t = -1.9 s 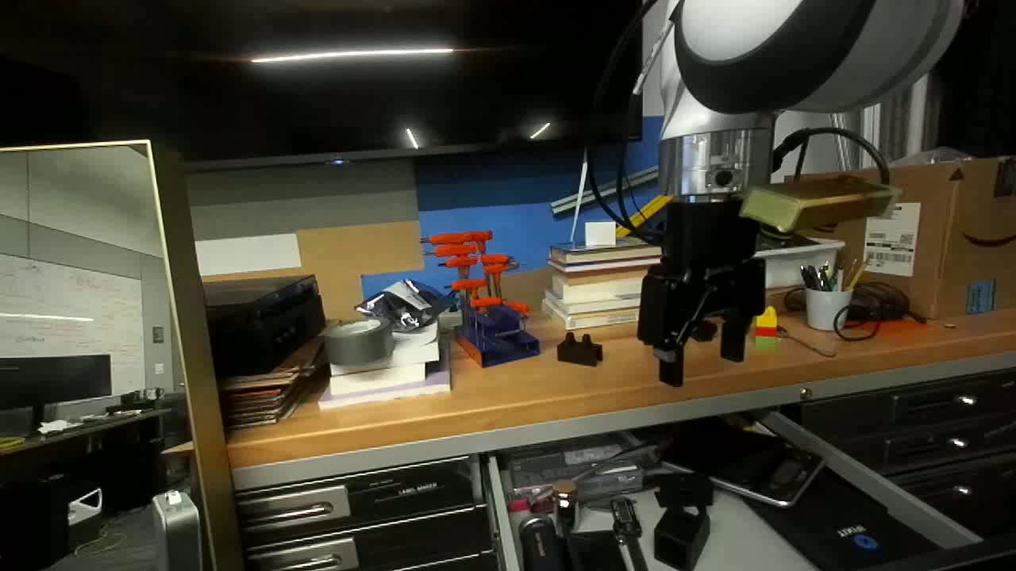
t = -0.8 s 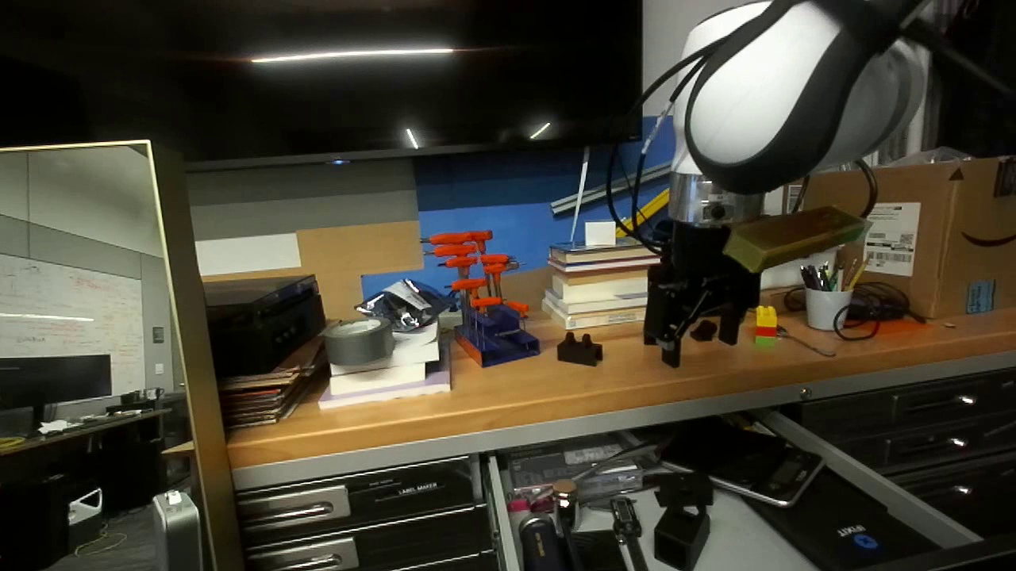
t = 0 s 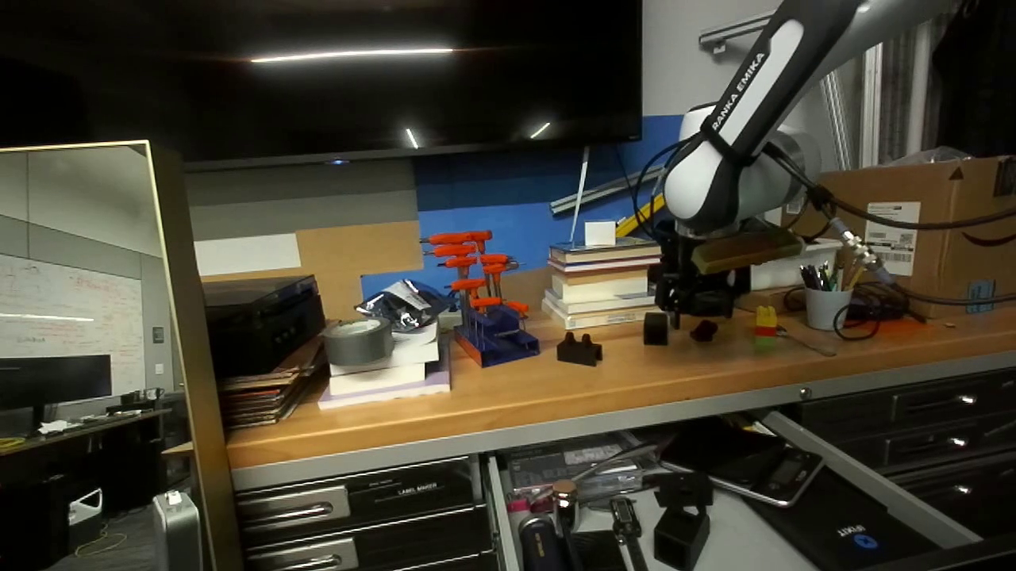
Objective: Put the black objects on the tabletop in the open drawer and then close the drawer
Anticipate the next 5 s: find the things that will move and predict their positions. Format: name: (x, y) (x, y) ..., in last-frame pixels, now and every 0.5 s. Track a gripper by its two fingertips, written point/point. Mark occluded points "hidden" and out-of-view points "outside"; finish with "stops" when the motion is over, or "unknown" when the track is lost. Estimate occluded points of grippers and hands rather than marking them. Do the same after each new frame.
small black plastic part: (703, 330) (703, 330) (703, 330) (703, 330) (700, 328) (698, 342) (696, 355) (694, 369) (677, 421) (659, 477) (651, 503)
gripper: (724, 315)/(677, 327) (723, 318)/(679, 328) (727, 328)/(684, 334) (725, 326)/(684, 331) (714, 331)/(692, 334) (702, 336)/(680, 337) (699, 354)/(677, 355) (710, 377)/(686, 377) (728, 426)/(702, 427) (736, 439)/(709, 440) (683, 366)/(656, 366)

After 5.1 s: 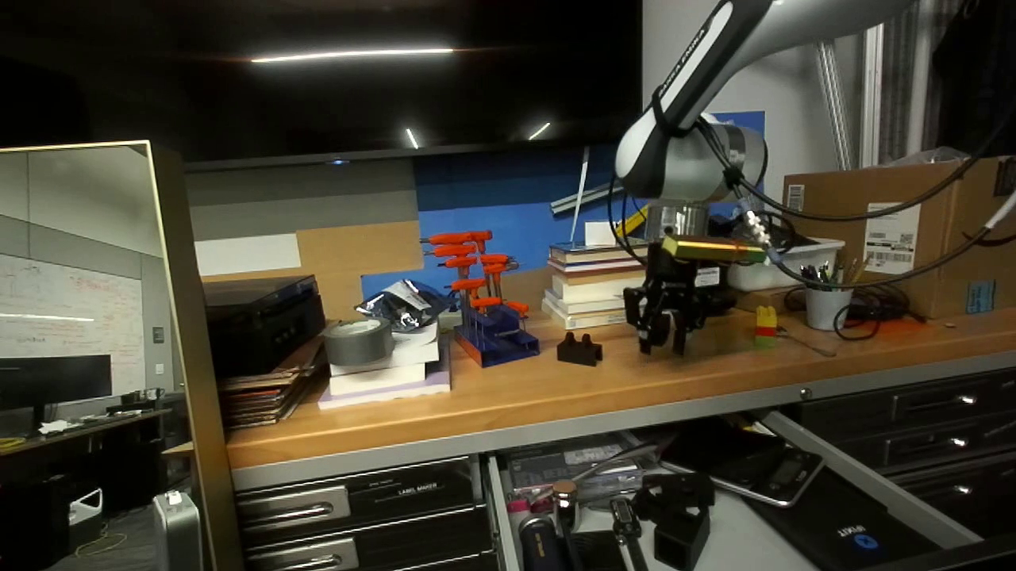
black rectangular block: (654, 328) (654, 328) (654, 328) (654, 328) (654, 328) (654, 328) (652, 328) (644, 328) (647, 337) (683, 369) (718, 402)
gripper: (678, 352)/(648, 352) (672, 292)/(623, 292) (681, 313)/(632, 315) (686, 324)/(638, 322) (678, 327)/(633, 321) (674, 328)/(631, 320) (671, 336)/(642, 331) (665, 338)/(642, 335) (651, 336)/(626, 336) (695, 347)/(666, 349) (734, 407)/(700, 409)

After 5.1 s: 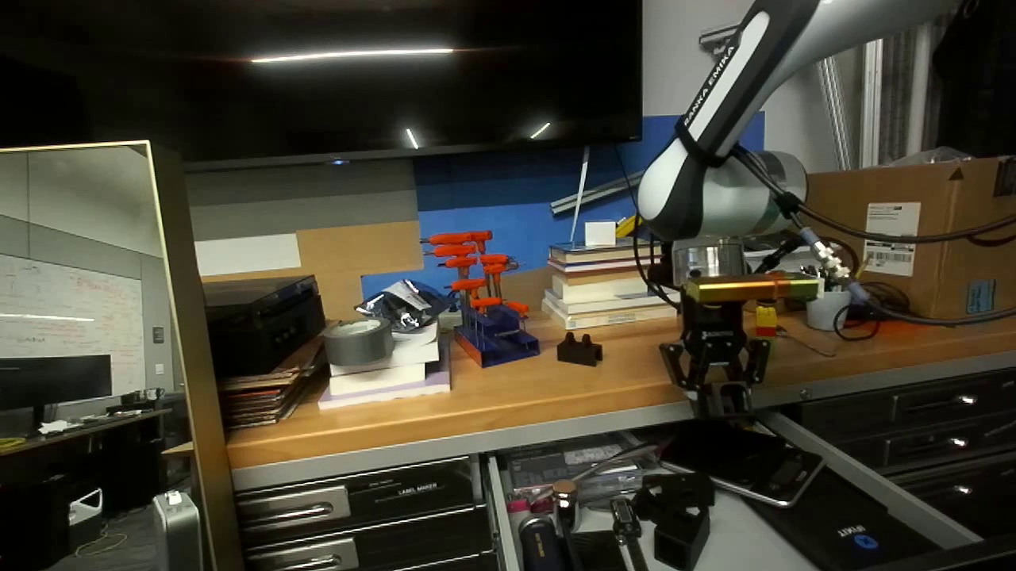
black rectangular block: (722, 406) (746, 444) (756, 472) (758, 495) (752, 527) (753, 535) stops
gripper: (737, 414)/(703, 416) (758, 450)/(722, 451) (765, 496)/(726, 494) (765, 509)/(727, 506) (771, 522)/(730, 519) (775, 488)/(708, 487) (714, 380)/(658, 380) (658, 346)/(605, 339) (612, 344)/(560, 332) (596, 347)/(549, 337) (597, 353)/(553, 345)

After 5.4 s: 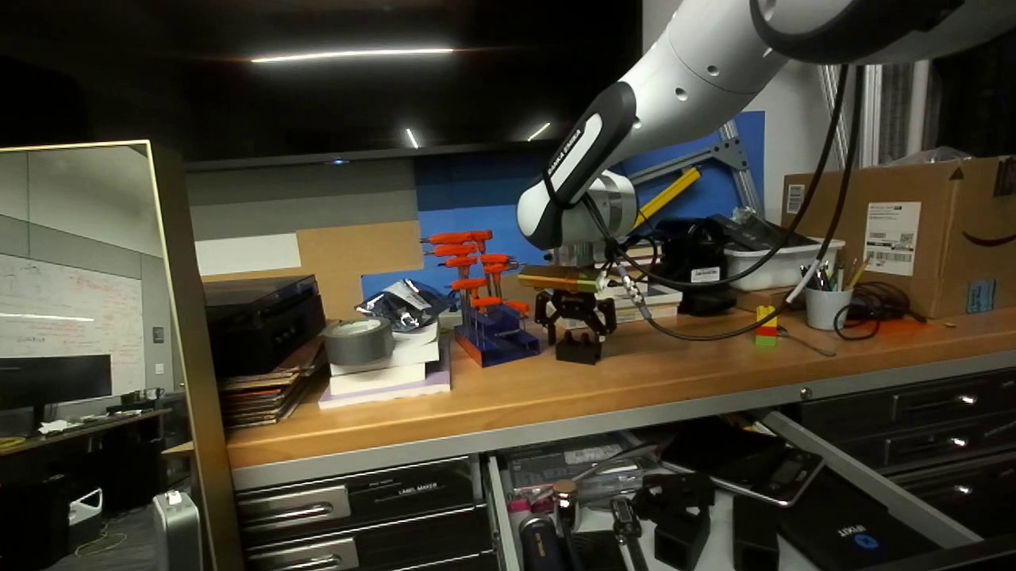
black bracket with two prongs: (579, 349) (580, 349) (594, 351) (625, 355) (657, 359) (699, 399) (742, 452) (759, 499) (743, 521) (726, 542) hidden
gripper: (598, 351)/(556, 345) (603, 354)/(561, 348) (603, 356)/(565, 354) (623, 355)/(582, 356) (674, 360)/(628, 359) (727, 408)/(673, 407) (772, 462)/(711, 463) (792, 515)/(728, 516) (789, 553)/(724, 552) (756, 565)/(695, 562) (750, 561)/(682, 558)

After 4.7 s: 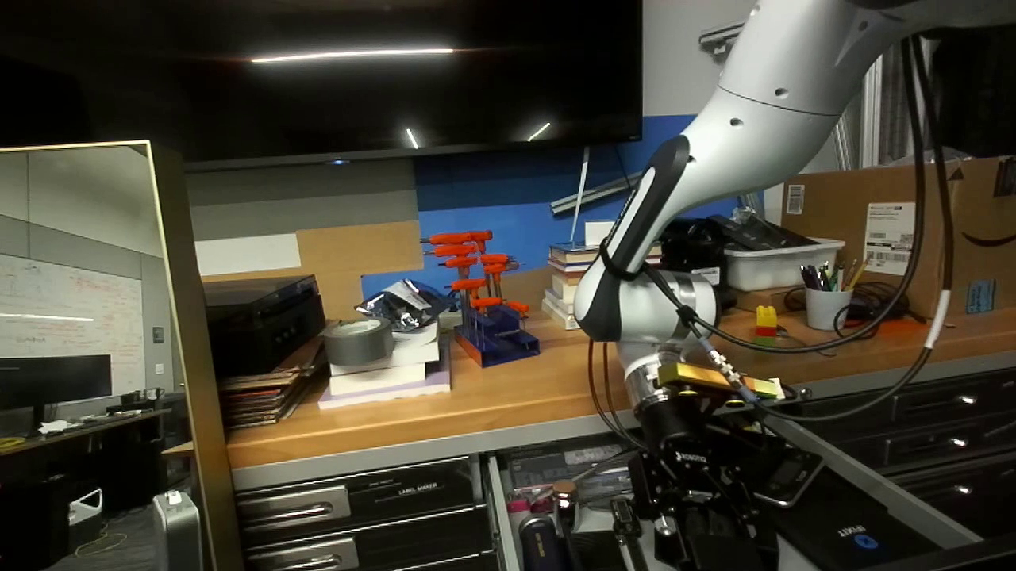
gripper: (752, 566)/(692, 563) (749, 559)/(681, 557) (738, 515)/(673, 515) (773, 473)/(701, 473) (777, 446)/(704, 439) (780, 471)/(708, 452) (826, 501)/(751, 470) (883, 536)/(810, 497) (887, 565)/(814, 524) (878, 567)/(812, 526) outside/(840, 560)

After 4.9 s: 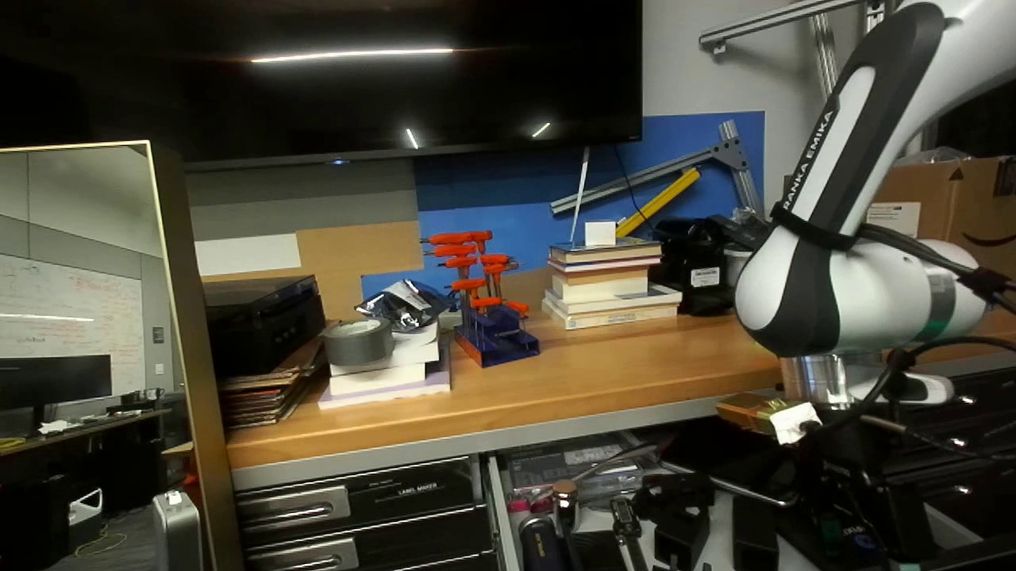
small black plastic part: (651, 503) (651, 502) (645, 494) (625, 465) hidden hidden hidden hidden hidden hidden hidden
black rectangular block: (754, 536) (754, 536) (744, 525) (710, 489) hidden hidden hidden hidden hidden hidden hidden
black-fronted tool drawer: (727, 512) (727, 512) (718, 505) (684, 483) (664, 470) (644, 458) (632, 450) stops
gripper: outside/(836, 555) outside outside/(816, 551) (814, 540)/(762, 488) (746, 487)/(710, 440) (737, 487)/(702, 440) (723, 460)/(685, 415) (750, 466)/(702, 423) (783, 495)/(720, 465) (784, 494)/(716, 482) (786, 537)/(716, 527)

